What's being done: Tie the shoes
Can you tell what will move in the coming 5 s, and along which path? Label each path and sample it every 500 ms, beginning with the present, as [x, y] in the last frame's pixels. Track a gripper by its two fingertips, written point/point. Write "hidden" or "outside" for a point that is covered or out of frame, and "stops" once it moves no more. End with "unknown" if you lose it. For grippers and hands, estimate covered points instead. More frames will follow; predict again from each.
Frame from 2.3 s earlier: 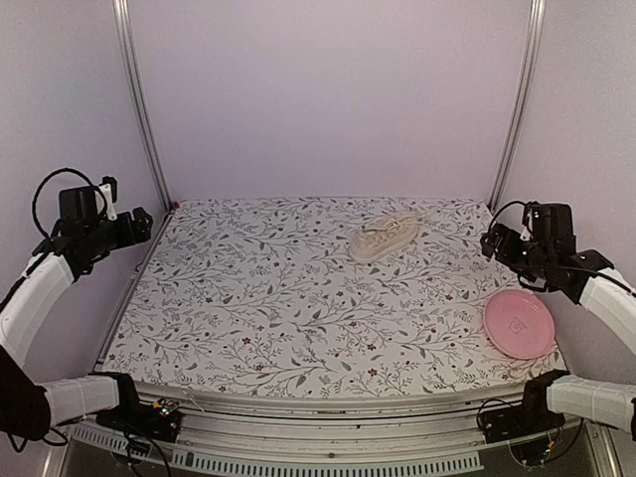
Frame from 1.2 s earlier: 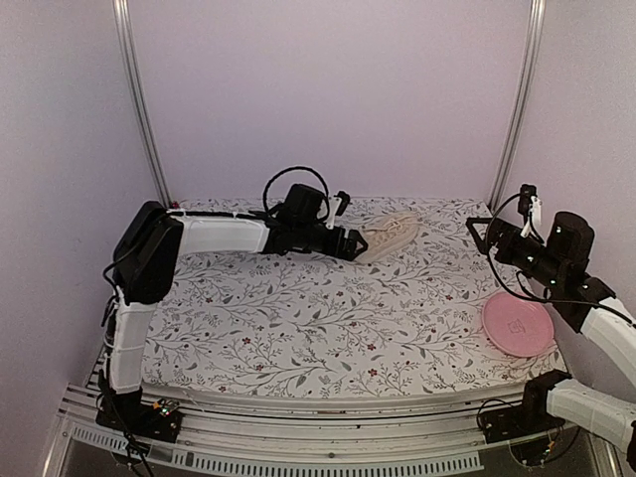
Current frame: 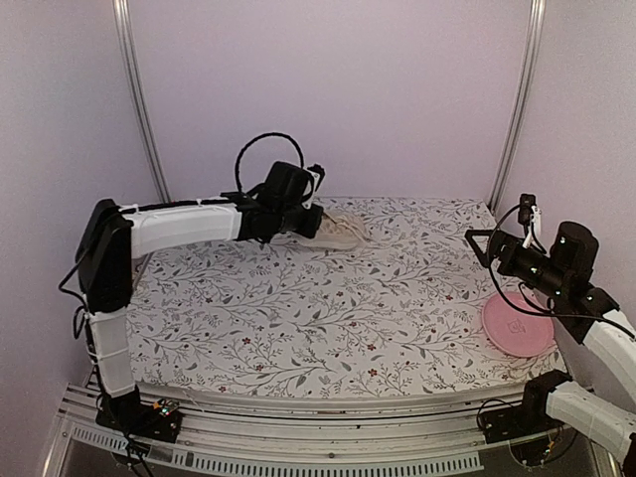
cream lace-up shoe: [329, 231] [277, 185] [311, 218] [309, 287] [322, 316] stops
robot's left gripper: [310, 213]/[311, 213] [237, 177]/[239, 178] [291, 166]/[292, 167] [291, 292]/[293, 292] [304, 328]/[339, 333] [292, 319]/[324, 320] [286, 326]/[317, 327] [282, 316]/[314, 315] [331, 275]/[362, 287] [353, 283]/[374, 296] [330, 259]/[352, 274]
robot's right gripper: [467, 233]/[489, 239] [460, 243]/[481, 251] [459, 243]/[480, 252] [448, 260]/[467, 268] [413, 280]/[430, 284] [380, 270]/[393, 270] [369, 272]/[376, 271] [384, 270]/[385, 270] [421, 291]/[422, 291] [436, 307]/[436, 307] [424, 256]/[425, 257]

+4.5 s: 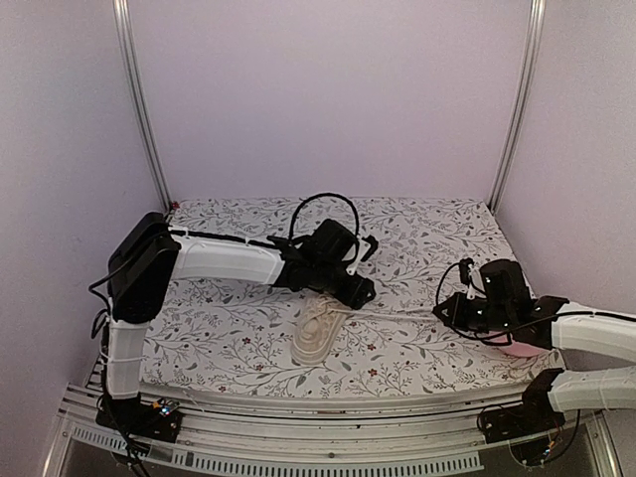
cream lace-up shoe: [323, 317] [323, 317] [323, 317] [323, 317] [318, 326] [315, 334] stops
robot's left gripper: [352, 283]/[373, 297] [331, 255]/[353, 269] [333, 293]/[344, 303] [335, 296]/[346, 307] [330, 301]/[330, 301] [324, 305]/[324, 305] [302, 306]/[315, 312] [339, 288]/[353, 300] [336, 312]/[349, 330] [327, 321]/[332, 329] [321, 316]/[322, 317]
robot's right gripper: [435, 309]/[436, 309] [424, 255]/[425, 256] [427, 300]/[428, 300] [427, 298]/[427, 298] [425, 297]/[426, 298] [399, 298]/[399, 298] [384, 270]/[385, 270] [405, 287]/[405, 287] [409, 298]/[410, 298] [410, 299]/[411, 300] [405, 296]/[406, 296]

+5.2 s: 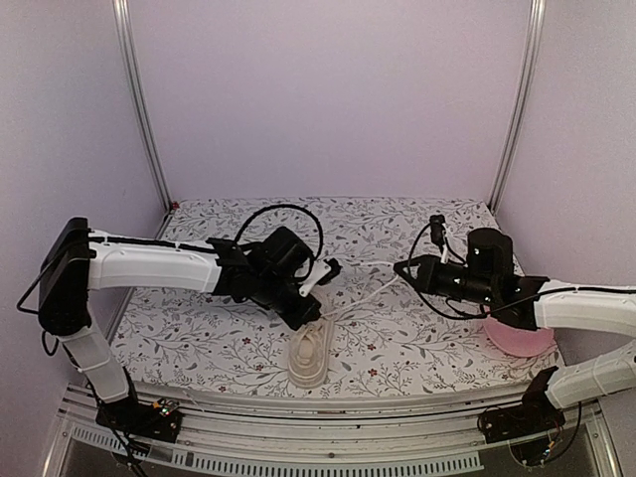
robot's left gripper: [316, 316]/[317, 316] [311, 309]/[313, 311] [316, 307]/[322, 312] [322, 307]/[326, 310] [322, 312]/[322, 313] [317, 311]/[317, 311] [317, 308]/[317, 308] [317, 308]/[317, 308] [314, 307]/[320, 309] [307, 296]/[316, 299] [312, 271]/[320, 274]
robot's right gripper: [395, 267]/[395, 267] [367, 237]/[368, 237] [355, 223]/[355, 223] [351, 221]/[351, 221] [345, 221]/[345, 221] [332, 242]/[352, 243] [340, 303]/[348, 297] [324, 320]/[329, 311] [325, 314]/[325, 314] [314, 285]/[314, 285] [317, 287]/[318, 286]

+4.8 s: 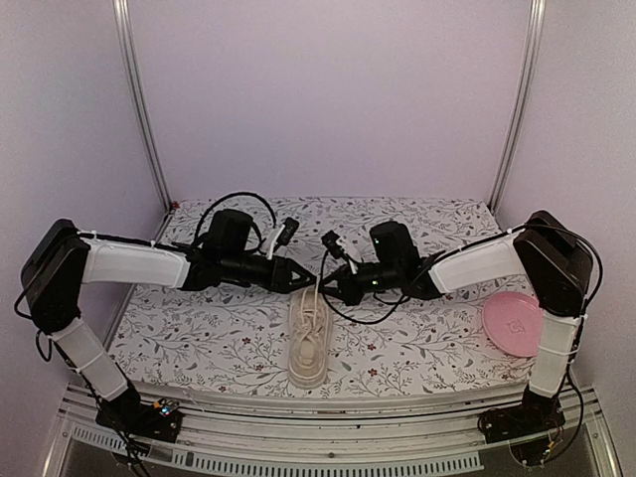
robot's left gripper: [306, 278]/[314, 280] [317, 278]/[324, 279] [324, 283]/[324, 283] [317, 288]/[317, 288] [316, 289]/[316, 289] [315, 288]/[315, 288] [311, 286]/[312, 286] [314, 292]/[314, 292] stops
robot's right gripper: [316, 289]/[317, 289] [319, 286]/[319, 285] [324, 291]/[325, 289] [332, 308]/[342, 294] [332, 306]/[346, 290] [345, 306]/[345, 305] [349, 290]/[349, 290] [288, 351]/[289, 350] [307, 337]/[317, 309] [334, 309]/[343, 296] [319, 319]/[323, 312]

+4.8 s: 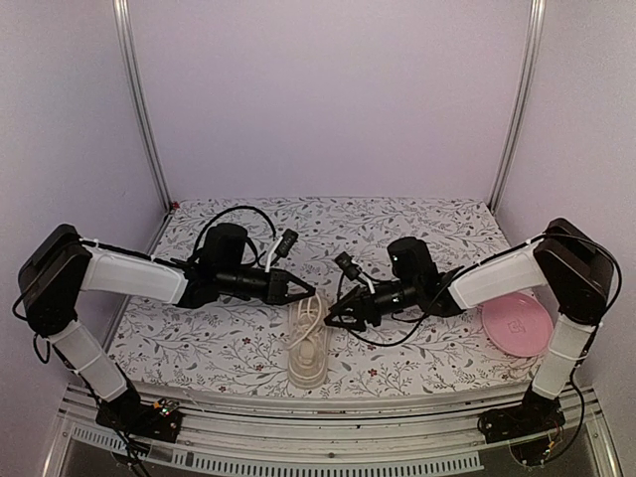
robot's left gripper: [314, 293]/[314, 293] [313, 293]/[314, 293] [313, 295]/[313, 295] [312, 295]/[312, 295] [309, 296]/[309, 296] [306, 295]/[306, 295] [307, 293]/[307, 293] [301, 293]/[307, 295] [273, 289]/[286, 290] [272, 307]/[284, 305] [288, 306]/[294, 307]
robot's right gripper: [325, 322]/[331, 312] [315, 315]/[317, 311] [309, 319]/[309, 318] [302, 312]/[302, 312] [297, 316]/[298, 315] [292, 317]/[292, 316] [302, 309]/[303, 309] [298, 306]/[298, 306] stops

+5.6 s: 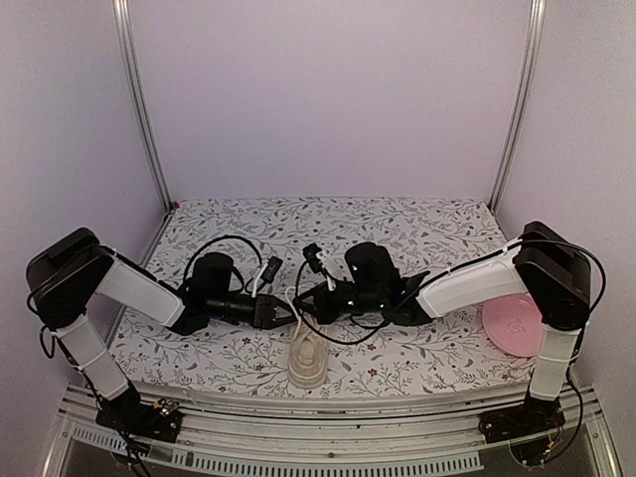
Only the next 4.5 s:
robot's left gripper: [298, 316]/[302, 317] [296, 305]/[299, 306] [290, 303]/[293, 303] [287, 304]/[291, 305] [286, 314]/[292, 318] [288, 316]/[294, 319] [278, 319]/[283, 321] [292, 309]/[297, 310] [291, 311]/[294, 312] [293, 306]/[296, 307]

